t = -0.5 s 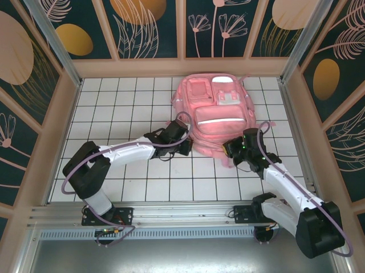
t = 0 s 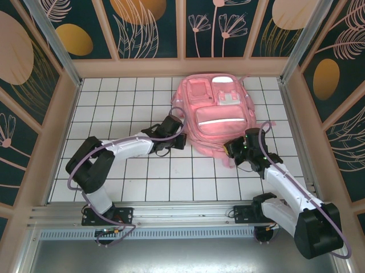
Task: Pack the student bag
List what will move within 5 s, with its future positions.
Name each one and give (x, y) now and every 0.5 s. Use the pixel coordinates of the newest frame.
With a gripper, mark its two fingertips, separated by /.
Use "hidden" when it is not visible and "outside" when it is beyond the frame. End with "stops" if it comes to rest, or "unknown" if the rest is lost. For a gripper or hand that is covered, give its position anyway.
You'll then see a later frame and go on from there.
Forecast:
pink backpack: (214, 115) (214, 115) (213, 116) (204, 119) (189, 125) (179, 128) stops
robot's left gripper: (183, 140)/(183, 140) (179, 132)/(179, 132) (168, 127)/(177, 126) (151, 110)/(167, 109) (138, 109)/(155, 108) (138, 110)/(156, 108) (134, 107)/(155, 105) (101, 103)/(123, 99) (92, 127)/(112, 121) (95, 128)/(115, 123) (95, 127)/(116, 122)
robot's right gripper: (225, 146)/(225, 146) (224, 146)/(224, 146) (220, 149)/(220, 149) (195, 146)/(195, 146) (180, 162)/(180, 162) (173, 165)/(178, 166) (167, 155)/(183, 154) (233, 82)/(254, 89) (254, 115)/(274, 120) (256, 109)/(275, 114) (246, 122)/(265, 125)

